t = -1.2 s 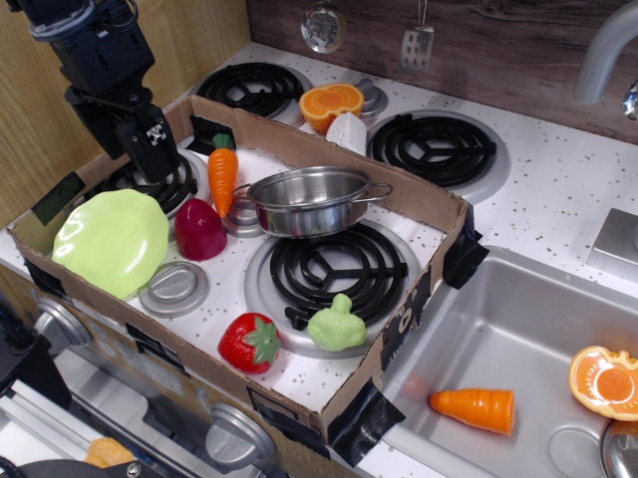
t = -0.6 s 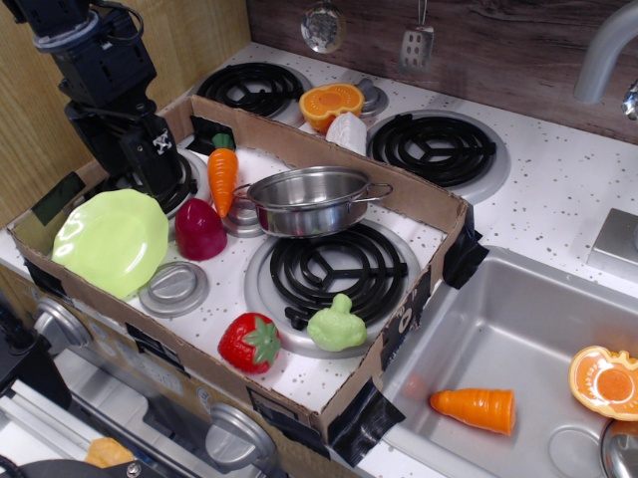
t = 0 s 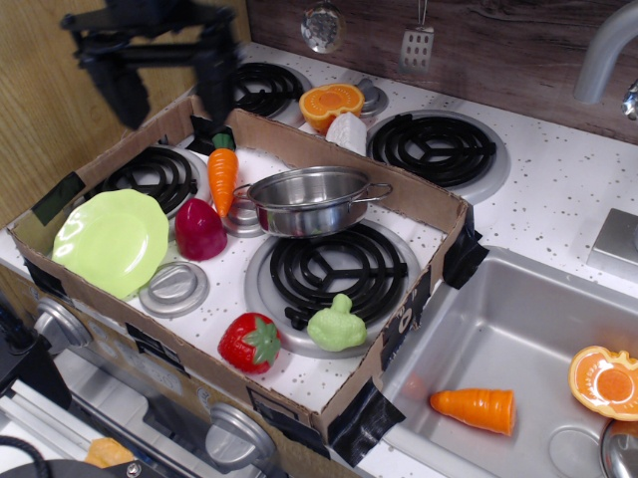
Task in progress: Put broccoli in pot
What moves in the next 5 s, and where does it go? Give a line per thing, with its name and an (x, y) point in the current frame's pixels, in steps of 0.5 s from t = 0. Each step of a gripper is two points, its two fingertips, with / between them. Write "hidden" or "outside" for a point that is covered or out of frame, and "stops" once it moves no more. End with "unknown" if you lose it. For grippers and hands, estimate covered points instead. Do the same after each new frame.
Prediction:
green toy broccoli: (337, 326) (337, 326) (337, 326) (337, 326) (337, 326) (337, 326) (337, 326) (353, 321) (350, 318) (315, 253) (316, 214)
black robot gripper: (134, 126)/(219, 122) (234, 172)/(325, 144) (315, 258)/(383, 204) (310, 294)/(358, 239) (272, 329)/(315, 267) (304, 362)/(342, 295) (316, 350)/(353, 285) (334, 348)/(366, 291) (328, 344)/(357, 295) (292, 277)/(326, 232) (288, 228)/(332, 186)

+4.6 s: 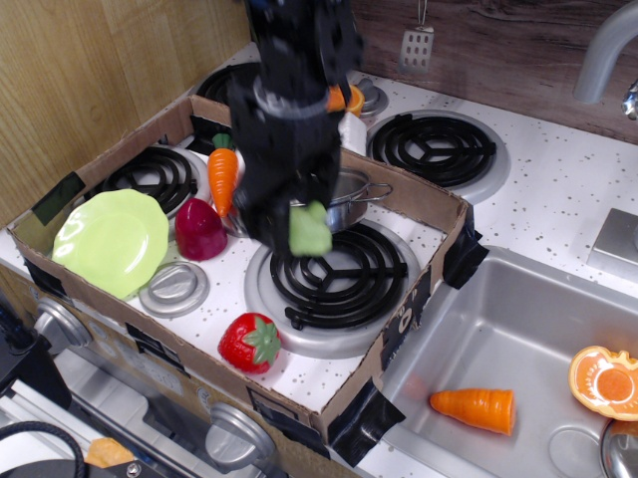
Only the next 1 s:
green toy broccoli: (305, 231) (319, 209) (332, 188)
black robot gripper: (282, 256)/(318, 211) (290, 221)/(335, 180) (298, 187)/(353, 148)

